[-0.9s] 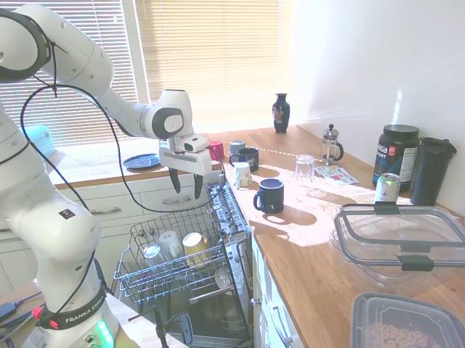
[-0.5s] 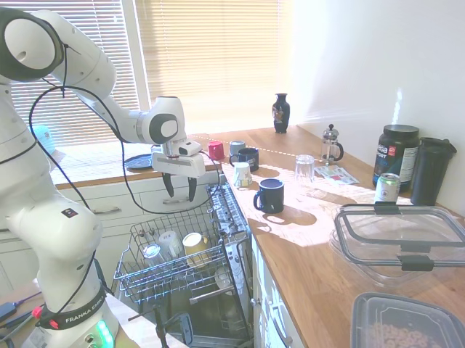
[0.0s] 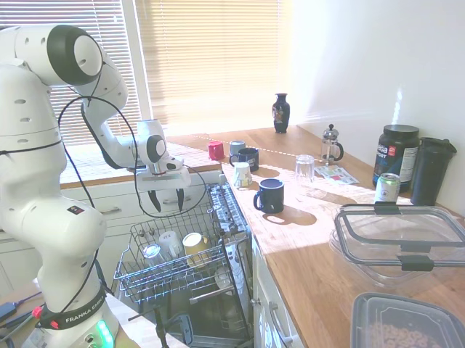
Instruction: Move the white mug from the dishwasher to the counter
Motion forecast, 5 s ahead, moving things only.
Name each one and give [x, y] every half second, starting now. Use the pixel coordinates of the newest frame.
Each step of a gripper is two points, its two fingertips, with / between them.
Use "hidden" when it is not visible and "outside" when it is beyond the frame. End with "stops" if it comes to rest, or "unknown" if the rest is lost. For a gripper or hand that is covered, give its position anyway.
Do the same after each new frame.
white mug: [171, 245] [171, 245] [171, 245] [171, 245] [171, 245] [172, 245] [172, 243] [172, 242] [172, 238] [178, 221] [190, 200]
robot gripper: [160, 212]/[181, 212] [156, 224]/[176, 221] [152, 237]/[171, 231] [157, 244]/[176, 236] [161, 250]/[180, 242] [165, 255]/[183, 246] [167, 253]/[180, 247] [169, 252]/[178, 248] [171, 248]/[176, 246] [174, 232]/[179, 230] [186, 212]/[191, 210]

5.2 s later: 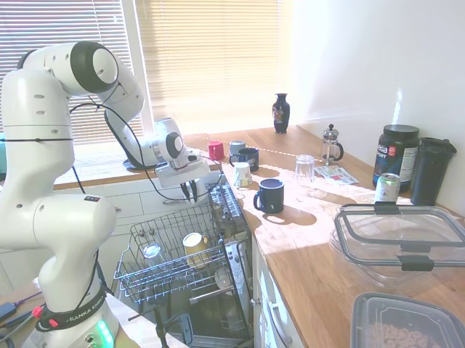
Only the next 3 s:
white mug: [195, 191] [212, 187] [229, 182] [246, 180] [259, 184] [262, 182] [262, 182]
robot gripper: [191, 203]/[196, 202] [205, 198]/[211, 198] [220, 194]/[225, 194] [235, 191]/[241, 192] [247, 193]/[255, 195] [252, 191]/[261, 190] [252, 186]/[262, 184]

